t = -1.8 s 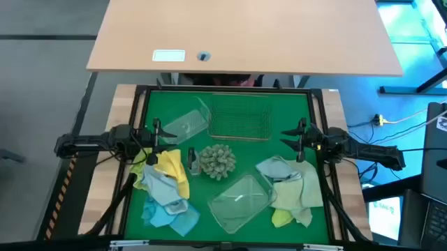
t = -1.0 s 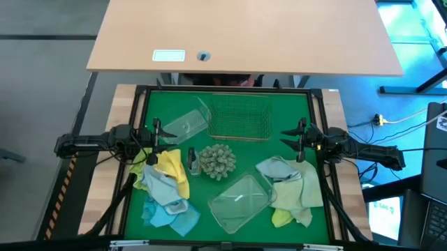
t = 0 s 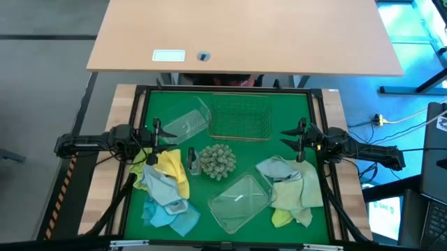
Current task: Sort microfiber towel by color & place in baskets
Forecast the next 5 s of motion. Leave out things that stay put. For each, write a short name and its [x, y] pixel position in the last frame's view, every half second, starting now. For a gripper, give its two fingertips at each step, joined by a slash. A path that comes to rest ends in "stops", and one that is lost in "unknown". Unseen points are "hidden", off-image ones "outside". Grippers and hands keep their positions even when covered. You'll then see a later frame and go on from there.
yellow towel: [168, 162] [168, 162] [168, 162] [168, 162] [168, 162] [168, 162] [168, 162] [168, 162] [168, 162] [170, 161] [174, 140]
robot's left gripper: [177, 138]/[176, 145] [177, 138]/[176, 145] [174, 124]/[176, 130] [169, 119]/[171, 125] [176, 140]/[175, 147] [180, 156]/[178, 163] [177, 159]/[175, 166] [176, 160]/[175, 167] [175, 166]/[175, 166] [176, 156]/[176, 156] [173, 134]/[173, 134]

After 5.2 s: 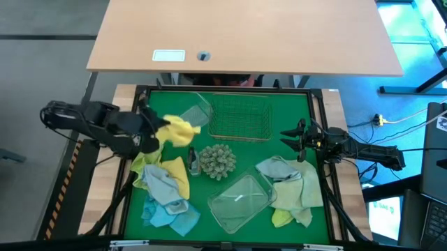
yellow towel: [176, 131] [171, 109] [181, 105] [182, 111] [184, 118] [185, 122] [189, 123] stops
robot's left gripper: [169, 122]/[169, 122] [161, 91]/[161, 91] [174, 89]/[174, 89] [183, 93]/[183, 93] [183, 108]/[183, 108] [184, 108]/[185, 109] [183, 106]/[185, 111] [181, 105]/[183, 110] [178, 108]/[181, 113] [176, 118]/[179, 123] [179, 118]/[182, 123]
robot's right gripper: [281, 139]/[281, 133] [281, 139]/[281, 133] [281, 139]/[281, 133] [281, 139]/[281, 133] [281, 139]/[281, 133] [281, 139]/[281, 133] [282, 140]/[282, 134] [292, 139]/[291, 133] [286, 151]/[284, 146] [284, 167]/[282, 163] [288, 194]/[286, 189]

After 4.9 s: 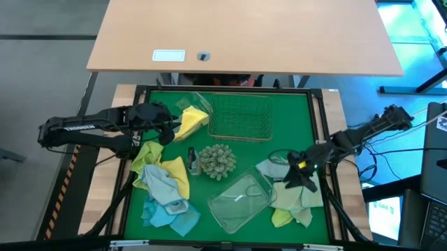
pale green towel: [298, 190] [298, 190] [298, 190] [297, 190] [296, 190] [291, 171] [282, 123] [261, 121] [238, 106] [237, 112] [236, 119]
robot's right gripper: [286, 189]/[284, 184] [297, 199]/[298, 195] [305, 190]/[308, 186] [302, 186]/[305, 182] [306, 188]/[306, 188] [301, 168]/[301, 168] [300, 120]/[300, 120] [264, 109]/[264, 109] [242, 101]/[242, 101] [241, 112]/[241, 112] [241, 127]/[241, 127]

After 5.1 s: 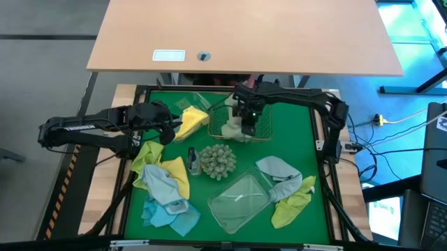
robot's left gripper: [180, 118]/[182, 123] [180, 118]/[182, 123] [180, 118]/[182, 123] [181, 125]/[183, 130] [175, 141]/[176, 146] [173, 149]/[174, 153] [172, 157]/[172, 161] [169, 169]/[169, 174] [167, 175]/[167, 181] [166, 178]/[165, 184] [164, 183]/[164, 183]
robot's right gripper: [242, 132]/[242, 132] [244, 125]/[244, 125] [245, 124]/[245, 123] [245, 128]/[246, 120] [245, 120]/[246, 113] [257, 124]/[257, 116] [268, 139]/[268, 130] [270, 147]/[270, 138] stops

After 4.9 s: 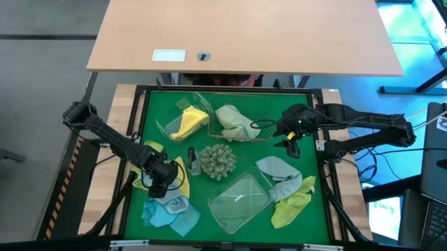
grey towel: [166, 190] [167, 193] [182, 198] [205, 191] [229, 181] [248, 198] [250, 195] [246, 188] [239, 194] [236, 197] [236, 197]
robot's left gripper: [165, 181]/[165, 183] [167, 188]/[167, 188] [175, 193]/[175, 193] [192, 186]/[192, 186] [220, 180]/[220, 180] [246, 196]/[246, 196] [247, 185]/[247, 185] [245, 185]/[245, 185] [241, 194]/[241, 194] [241, 195]/[241, 196] [241, 194]/[241, 200]

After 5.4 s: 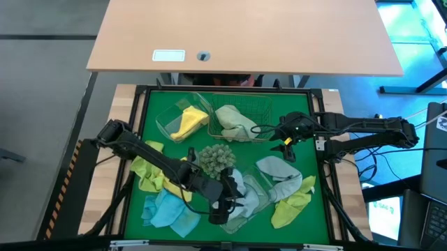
grey towel: [281, 177] [281, 177] [281, 177] [281, 177] [281, 177] [281, 177] [280, 177] [277, 174] [257, 167] [245, 177] [240, 195]
robot's left gripper: [243, 198]/[242, 205] [228, 172]/[227, 180] [205, 152]/[205, 159] [199, 149]/[199, 155] stops
robot's right gripper: [270, 150]/[269, 141] [273, 153]/[271, 145] [282, 164]/[280, 157] [294, 169]/[294, 163] [296, 175]/[298, 167] [294, 180]/[296, 172] [294, 179]/[294, 178] [292, 169]/[292, 169] [279, 149]/[279, 149] [264, 175]/[264, 175] [250, 187]/[250, 187]

